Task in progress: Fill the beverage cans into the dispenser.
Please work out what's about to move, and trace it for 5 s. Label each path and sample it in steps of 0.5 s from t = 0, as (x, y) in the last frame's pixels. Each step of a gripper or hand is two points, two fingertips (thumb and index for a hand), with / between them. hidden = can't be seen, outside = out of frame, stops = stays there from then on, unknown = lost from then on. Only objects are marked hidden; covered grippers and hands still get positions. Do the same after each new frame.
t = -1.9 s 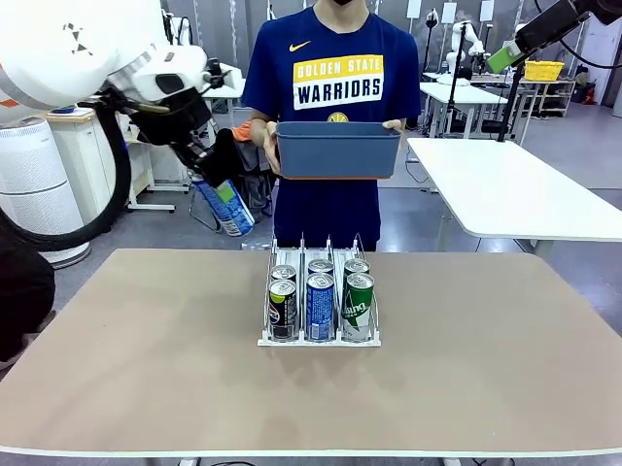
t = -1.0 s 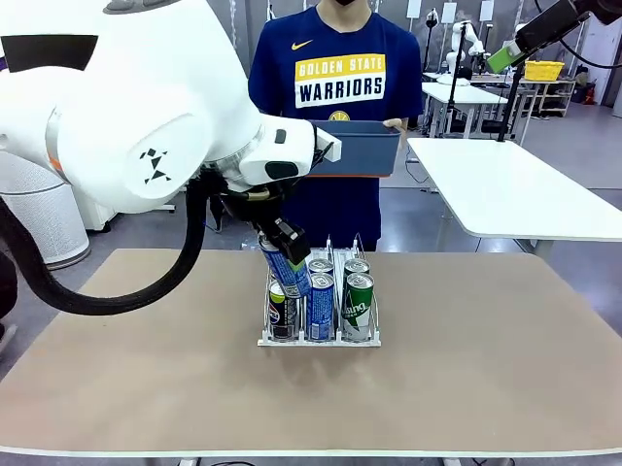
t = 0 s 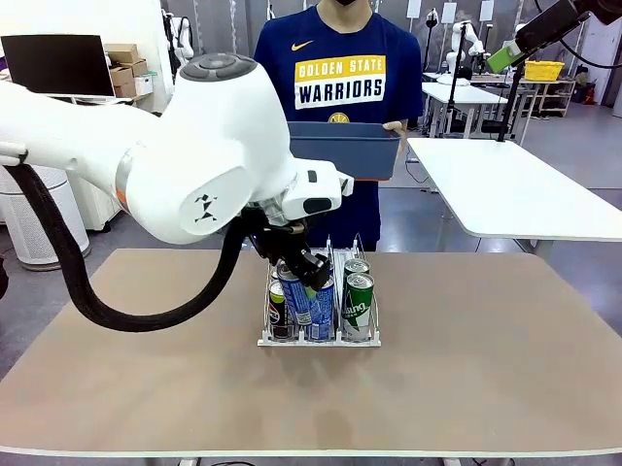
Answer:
blue beverage can: (298, 293) (305, 302) (308, 305) (311, 306) (314, 308) (315, 307) (315, 305) (313, 299) (318, 297) (319, 301) (319, 307)
blue beverage can: (320, 307) (320, 307) (320, 307) (320, 307) (321, 304) (322, 301) (323, 299) (325, 297) (324, 294) stops
robot's left gripper: (312, 297)/(289, 281) (312, 304)/(301, 296) (319, 311)/(297, 294) (321, 312)/(299, 296) (326, 312)/(306, 296) (326, 309)/(307, 292) (326, 310)/(307, 294) (323, 304)/(305, 289) (331, 302)/(313, 287) (333, 305)/(315, 291) (332, 313)/(314, 299)

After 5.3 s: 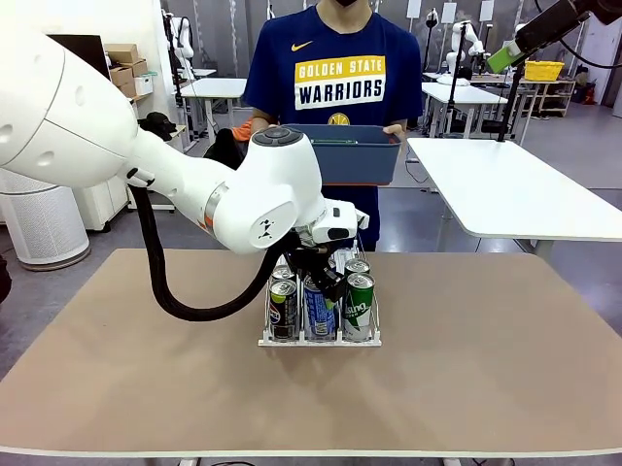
hand on the left: (276, 127)/(278, 174) (274, 127)/(277, 174) outside outside outside outside outside outside (273, 130)/(277, 173) (276, 131)/(278, 174) (290, 129)/(280, 173)
robot's left gripper: (332, 313)/(314, 299) (330, 315)/(314, 300) (332, 320)/(311, 299) (337, 315)/(311, 289) (335, 303)/(309, 276) (337, 306)/(310, 280) (341, 305)/(314, 279) (315, 271)/(293, 247) (252, 191)/(233, 169) (232, 142)/(212, 122) (232, 141)/(211, 120)

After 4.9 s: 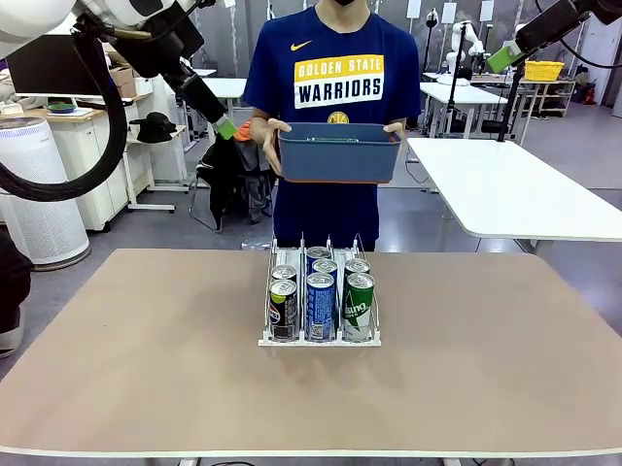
green and white beverage can: (333, 150) (335, 149) (335, 147) (336, 126) (376, 84) (416, 73) (421, 102) (424, 109) (430, 122) (438, 130) (441, 131)
blue-grey plastic bin: (338, 152) (339, 152) (339, 151) (335, 149) (319, 150) (297, 154) (276, 158) (276, 157) (295, 155) (308, 155) (312, 156)
hand on the left: (290, 129)/(280, 173) (290, 130)/(281, 172) (290, 131)/(281, 171) (287, 130)/(277, 170) (273, 131)/(262, 169) (254, 133)/(241, 167) (234, 134)/(225, 164) (234, 133)/(224, 163) (251, 131)/(238, 167) (264, 132)/(249, 170) (267, 133)/(252, 170)
hand on the right: (384, 128)/(398, 153) (358, 135)/(360, 146) (344, 138)/(338, 141) (346, 118)/(341, 127) (372, 84)/(380, 95) (397, 78)/(418, 89) (401, 103)/(422, 121) (404, 108)/(425, 128) (411, 119)/(429, 143) (418, 126)/(434, 151) (421, 127)/(438, 153)
robot's left gripper: (231, 141)/(211, 120) (232, 140)/(212, 119) (235, 121)/(214, 98) stops

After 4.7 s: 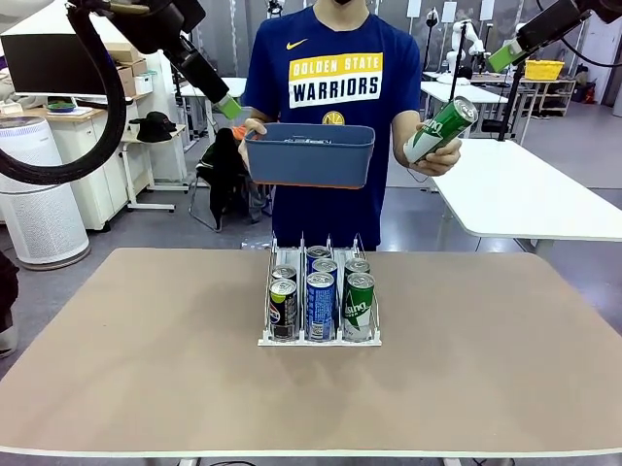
robot's right gripper: (507, 68)/(489, 72) (507, 68)/(489, 72) (507, 68)/(489, 72) (506, 78)/(488, 78) (496, 96)/(476, 95) (478, 107)/(458, 108) (473, 115)/(451, 117) (469, 128)/(448, 129) (463, 132)/(442, 132) (461, 133)/(440, 133) (446, 137)/(445, 137)

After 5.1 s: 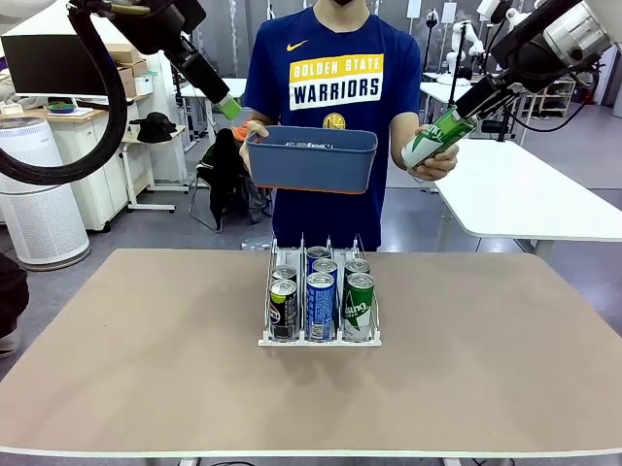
blue-grey plastic bin: (312, 159) (309, 159) (309, 158) (309, 158) (309, 158) (309, 158) (308, 160) (298, 161) (294, 160) (301, 158) (313, 156)
hand on the left: (267, 135)/(251, 172) (264, 135)/(248, 171) (264, 134)/(248, 171) (264, 134)/(248, 171) (264, 134)/(248, 171) (264, 134)/(248, 171) (263, 135)/(246, 171) (253, 136)/(237, 172) (249, 135)/(233, 172) (255, 134)/(240, 172) (267, 133)/(253, 171)
hand on the right: (419, 130)/(435, 157) (416, 130)/(432, 159) (415, 130)/(432, 158) (415, 130)/(432, 159) (415, 130)/(432, 159) (415, 130)/(434, 159) (419, 127)/(449, 167) (424, 123)/(457, 172) (417, 132)/(460, 170) (407, 139)/(452, 170) (397, 136)/(422, 170)

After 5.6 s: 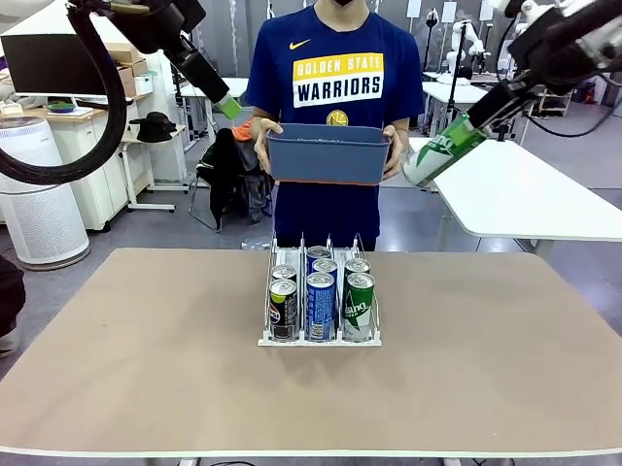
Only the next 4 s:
green and white beverage can: (444, 150) (464, 187) (461, 215) (449, 238) (434, 266) (420, 294) (414, 297) (405, 299) (389, 302)
robot's right gripper: (466, 144)/(451, 146) (483, 195)/(468, 195) (483, 200)/(468, 201) (454, 253)/(441, 255) (438, 275)/(428, 280) (432, 284)/(422, 289) (432, 285)/(421, 291) (416, 290)/(404, 296) (401, 293)/(389, 301)

